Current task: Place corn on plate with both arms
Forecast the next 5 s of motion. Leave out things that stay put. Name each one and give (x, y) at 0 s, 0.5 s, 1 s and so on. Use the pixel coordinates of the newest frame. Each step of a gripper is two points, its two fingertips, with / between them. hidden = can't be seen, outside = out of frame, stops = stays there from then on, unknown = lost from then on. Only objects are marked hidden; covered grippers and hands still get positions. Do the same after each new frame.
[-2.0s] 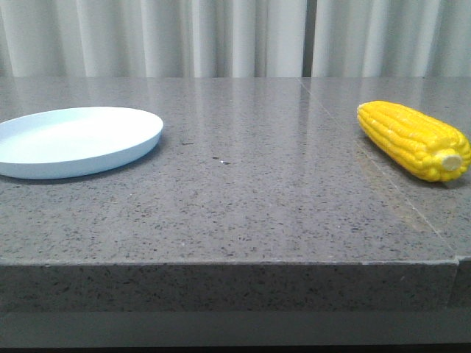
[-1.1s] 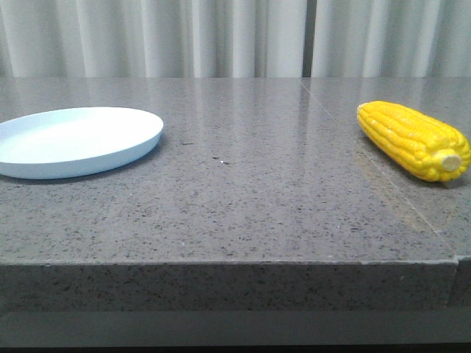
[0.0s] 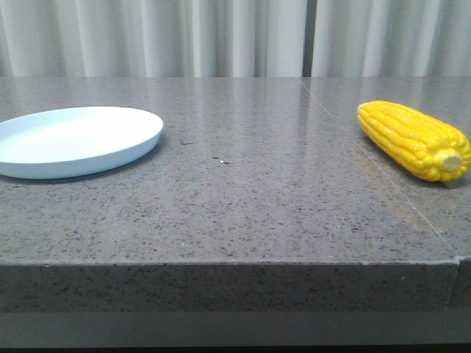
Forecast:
light blue plate: (71, 142) (71, 142) (71, 142) (71, 142) (71, 142) (71, 142) (73, 140) (108, 140) (200, 146) (221, 147) (221, 147)
robot's left gripper: outside outside outside outside outside outside outside (14, 41)/(16, 41) (150, 104)/(151, 103) (67, 20)/(92, 18) outside

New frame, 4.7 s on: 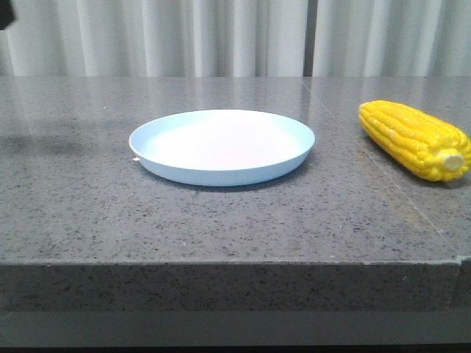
yellow corn cob: (414, 140) (414, 140) (414, 140) (414, 140) (414, 140) (414, 140) (365, 41) (237, 112) (239, 131) stops
robot's left gripper: outside/(1, 0) outside outside outside outside outside outside stops
robot's right gripper: outside outside outside outside (427, 67)/outside (378, 151)/(436, 161) (352, 73)/(389, 82) (209, 128)/(247, 129) (211, 150)/(261, 147) (266, 21)/(292, 23) outside

